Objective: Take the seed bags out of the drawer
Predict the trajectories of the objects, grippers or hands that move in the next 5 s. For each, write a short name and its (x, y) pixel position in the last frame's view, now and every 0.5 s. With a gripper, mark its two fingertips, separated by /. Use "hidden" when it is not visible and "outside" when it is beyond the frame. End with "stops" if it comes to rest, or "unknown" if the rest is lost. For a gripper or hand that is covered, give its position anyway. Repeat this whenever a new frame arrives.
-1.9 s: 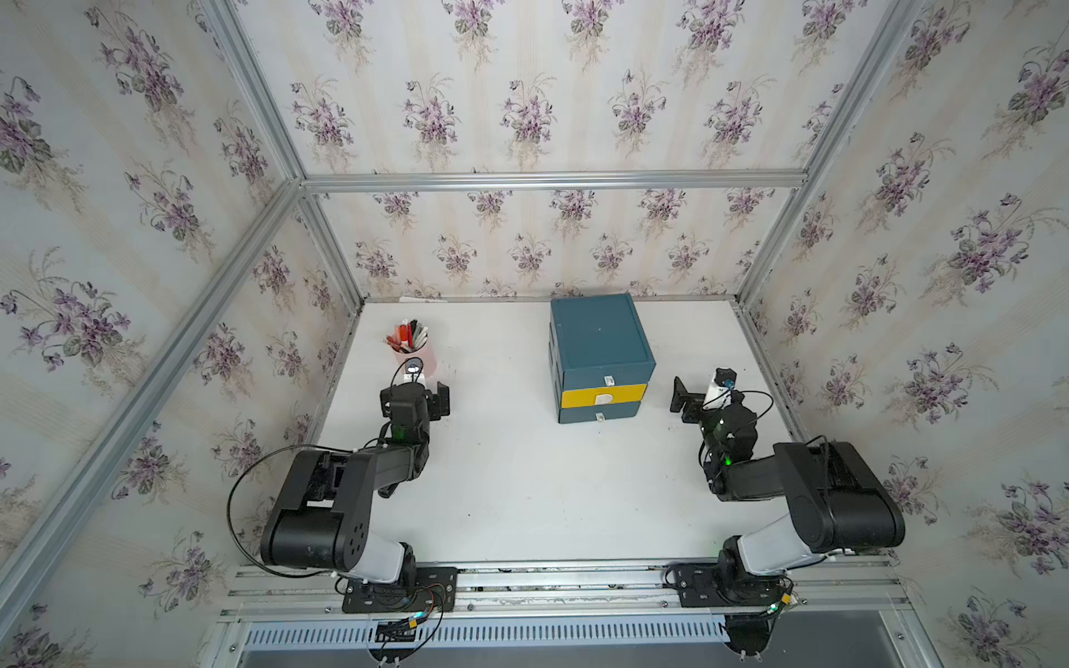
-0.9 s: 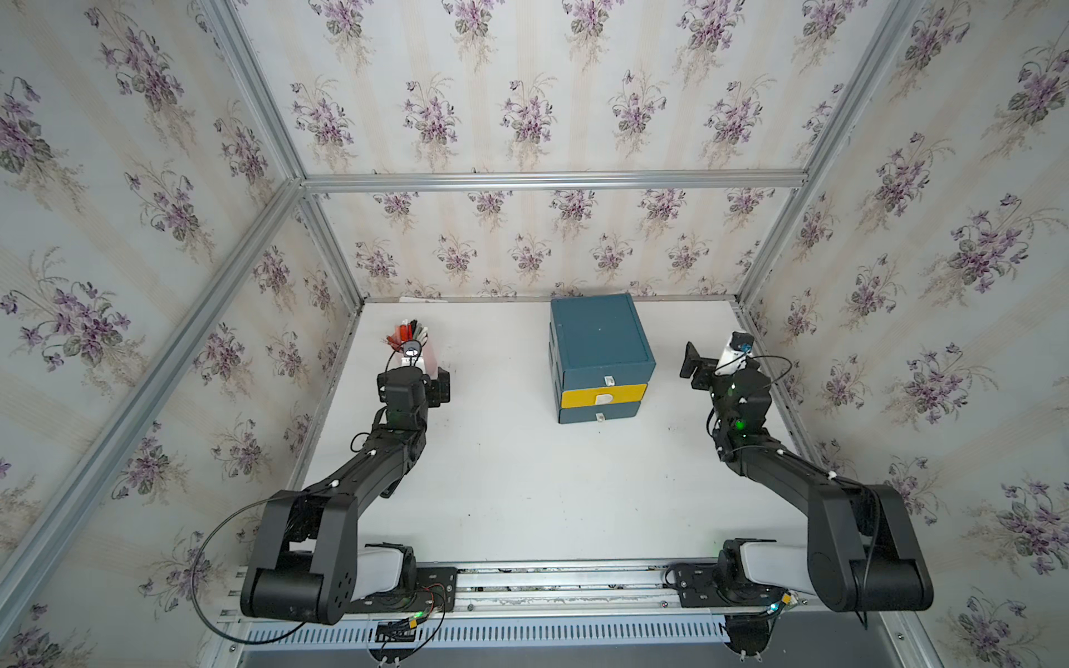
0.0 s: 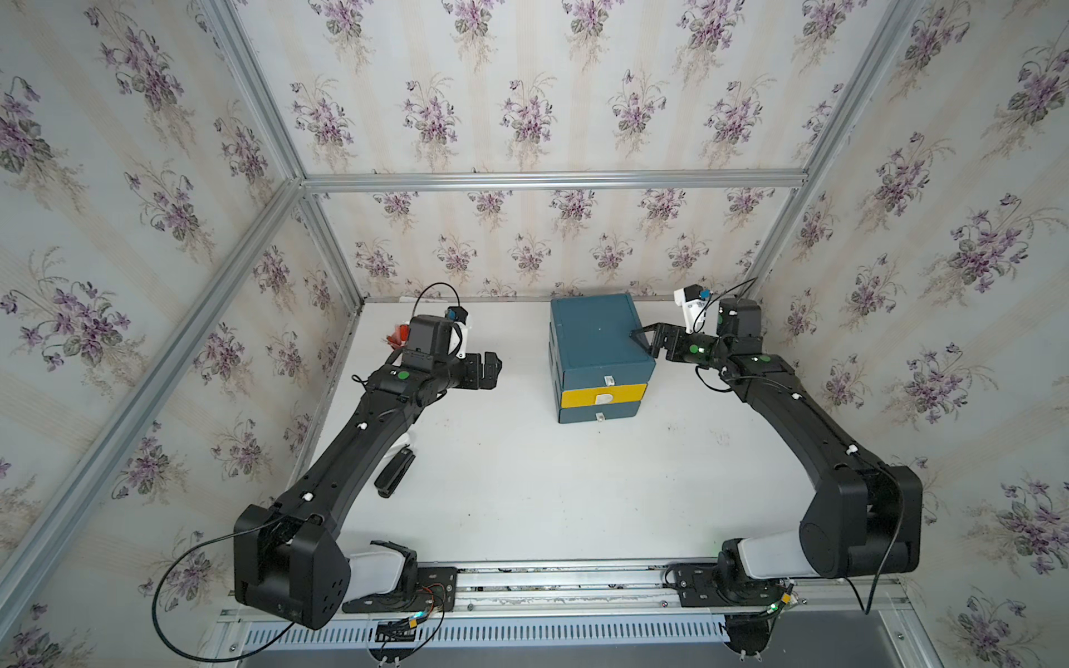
teal drawer cabinet: (600, 356) (563, 351) (548, 348) stops
teal drawer: (601, 347) (565, 342) (548, 339) (536, 337) (542, 336) (543, 336) (543, 336) (546, 347) (550, 360) (556, 377) (559, 387)
yellow drawer: (600, 367) (565, 362) (548, 359) stops
green and white seed bag with pink flowers: hidden hidden hidden hidden hidden hidden hidden hidden (545, 361) (550, 373) (553, 382)
left gripper: (499, 357)/(498, 367) (503, 354)/(501, 364) (510, 348)/(508, 357) (519, 344)/(518, 352) (536, 343)/(534, 351) stops
right gripper: (635, 339)/(631, 332) (583, 339)/(580, 334) (579, 329)/(576, 323) (580, 339)/(576, 332) (560, 370)/(559, 363) (551, 371)/(550, 363) (550, 366)/(550, 362) (553, 378)/(553, 374) (558, 391)/(558, 388) (568, 410)/(568, 407) (570, 423)/(570, 420)

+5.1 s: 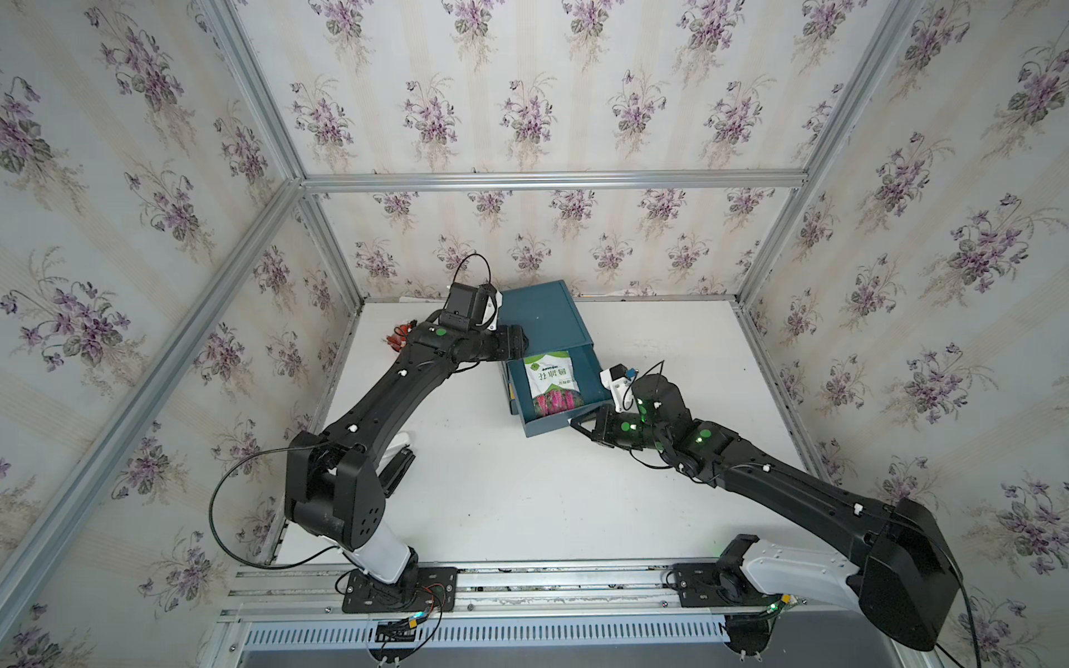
right gripper: (570, 424)/(570, 421) (570, 429)/(570, 426) (565, 438)/(566, 431) (566, 419)/(568, 411) (560, 379)/(561, 371) (556, 379)/(560, 369) (553, 381)/(556, 366) (548, 385)/(552, 367) (544, 385)/(547, 372) (548, 384)/(549, 376) (553, 380)/(553, 375)

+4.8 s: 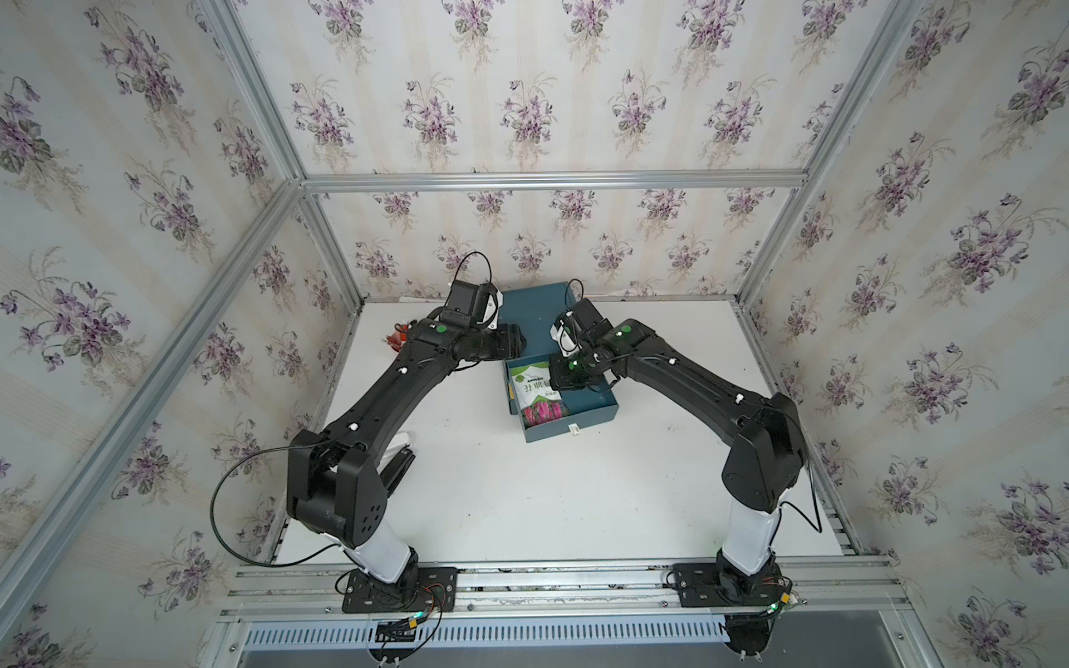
green and white seed bag with pink flowers: (538, 392) (546, 389) (562, 385) (602, 366) (656, 347) (680, 366) (680, 374) (680, 379) (680, 379) hidden hidden
right gripper: (551, 382)/(551, 377) (558, 376)/(558, 371) (572, 371)/(572, 366) (612, 352)/(612, 347) (670, 338)/(670, 333) (690, 353)/(690, 348) (691, 358)/(692, 350) (690, 361)/(694, 348) (657, 358)/(664, 343) (619, 391)/(626, 376) (586, 435)/(594, 420)

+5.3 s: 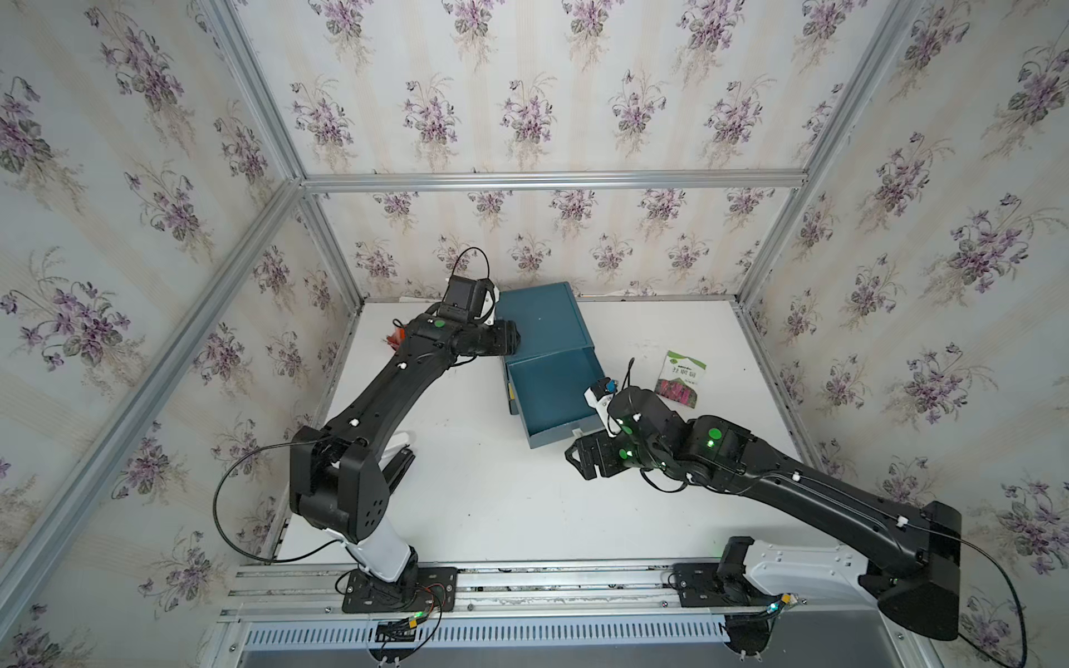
teal drawer: (565, 396) (558, 382) (551, 366) (546, 340) (543, 330) (543, 329) (543, 328) stops
left gripper: (519, 334)/(518, 342) (519, 334)/(518, 342) (519, 334)/(518, 342) (520, 334)/(518, 342) (522, 330)/(520, 338) (523, 324)/(521, 332) (523, 317)/(522, 325) stops
right gripper: (566, 459)/(575, 444) (551, 437)/(560, 422) (536, 414)/(545, 401) (536, 384)/(545, 373) (537, 369)/(545, 359) (542, 380)/(551, 371) (548, 394)/(558, 386) (548, 389)/(560, 382) (544, 377)/(556, 372) stops

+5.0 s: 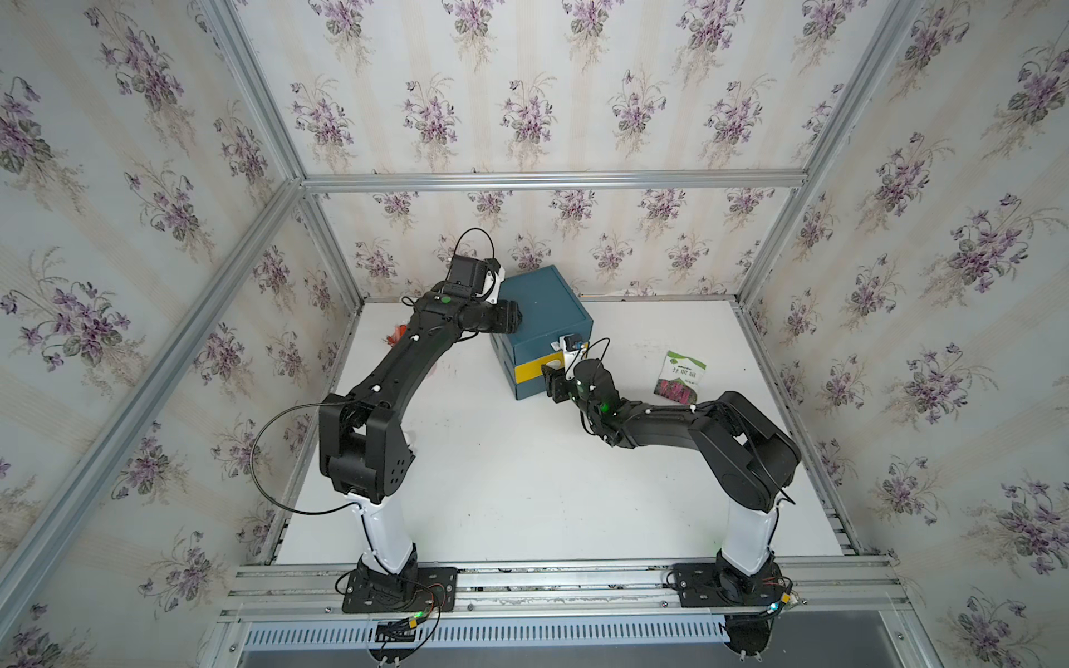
yellow drawer: (543, 342) (541, 341) (543, 346) (546, 354) (552, 366) (558, 378) stops
seed bag with purple flowers: hidden hidden hidden (536, 354) (540, 366) (546, 378) stops
right gripper: (543, 369)/(551, 366) (544, 365)/(548, 363) (547, 371)/(551, 369) (551, 380)/(554, 378) (556, 395)/(559, 393) (562, 410)/(566, 408) (560, 420)/(568, 417) (558, 415)/(569, 409) (561, 391)/(570, 383) (551, 378)/(558, 362) (553, 380)/(560, 364)

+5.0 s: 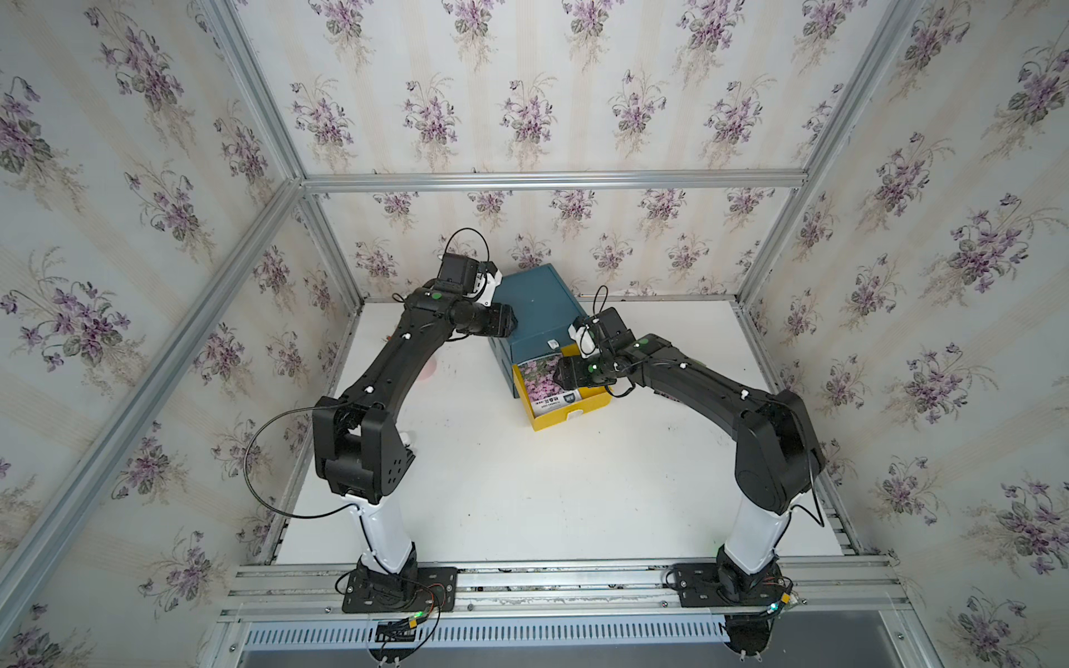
seed bag with purple flowers: (550, 384) (550, 384) (549, 384) (547, 384) (545, 384) (545, 384) (548, 381) (554, 378) (568, 372) (579, 374) (603, 361)
right gripper: (553, 379)/(560, 364) (556, 386)/(561, 369) (558, 387)/(561, 372) (558, 387)/(560, 378) (561, 387)/(561, 382) (563, 385)/(563, 380) (565, 379)/(565, 374) (571, 374)/(571, 369) (584, 370)/(584, 365) (594, 373)/(594, 368) (618, 364)/(618, 359)

